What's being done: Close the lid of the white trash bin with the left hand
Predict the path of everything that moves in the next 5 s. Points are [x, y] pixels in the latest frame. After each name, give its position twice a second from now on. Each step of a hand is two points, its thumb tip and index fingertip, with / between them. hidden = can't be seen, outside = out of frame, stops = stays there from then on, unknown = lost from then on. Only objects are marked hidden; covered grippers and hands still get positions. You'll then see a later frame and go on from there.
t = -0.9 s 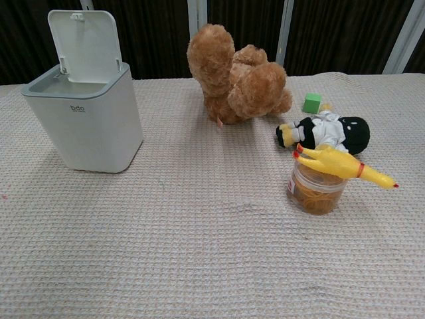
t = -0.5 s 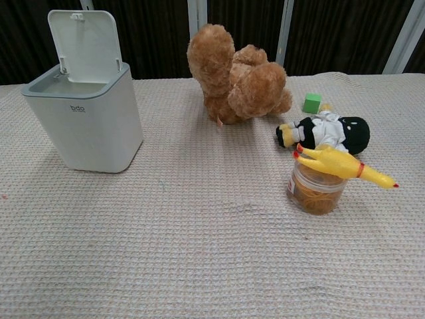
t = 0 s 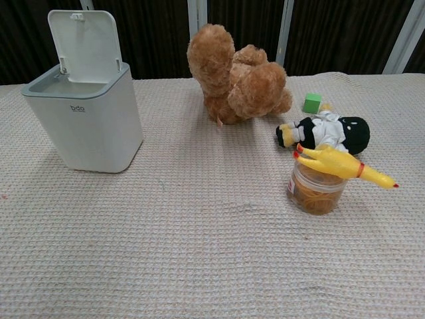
white trash bin lid: [86, 47] [86, 47] [86, 47] [86, 47] [84, 47] [78, 52] [74, 65] [76, 76] stops
left robot hand: outside outside outside [62, 13]/[87, 7] [61, 12]/[82, 12] [46, 27]/[71, 29] [40, 50]/[70, 59] [42, 68]/[71, 78] [42, 76]/[72, 85] [44, 57]/[74, 61] outside

